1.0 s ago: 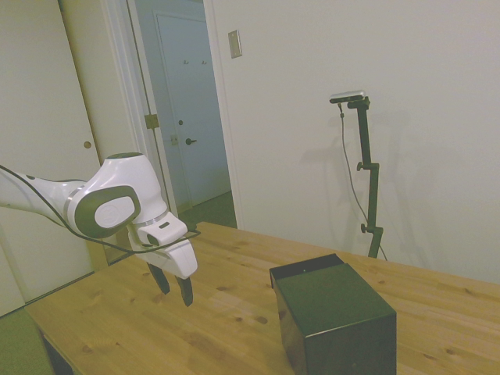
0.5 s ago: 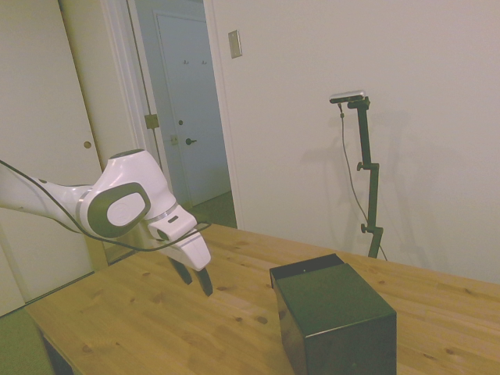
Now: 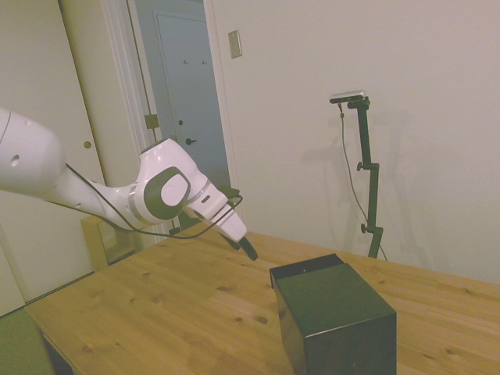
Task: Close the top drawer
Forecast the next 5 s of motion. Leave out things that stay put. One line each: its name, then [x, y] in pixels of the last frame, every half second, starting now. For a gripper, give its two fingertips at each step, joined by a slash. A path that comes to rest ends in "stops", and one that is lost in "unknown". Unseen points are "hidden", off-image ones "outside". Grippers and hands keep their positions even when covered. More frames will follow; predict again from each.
gripper: [256, 254]/[241, 244] [286, 247]/[271, 237] [297, 253]/[282, 241] [299, 252]/[285, 241] [303, 253]/[297, 248] [305, 255]/[304, 253] [303, 256]/[303, 256] [301, 262]/[301, 262] [301, 264]/[301, 264] [297, 269]/[297, 269] [291, 275]/[291, 275]

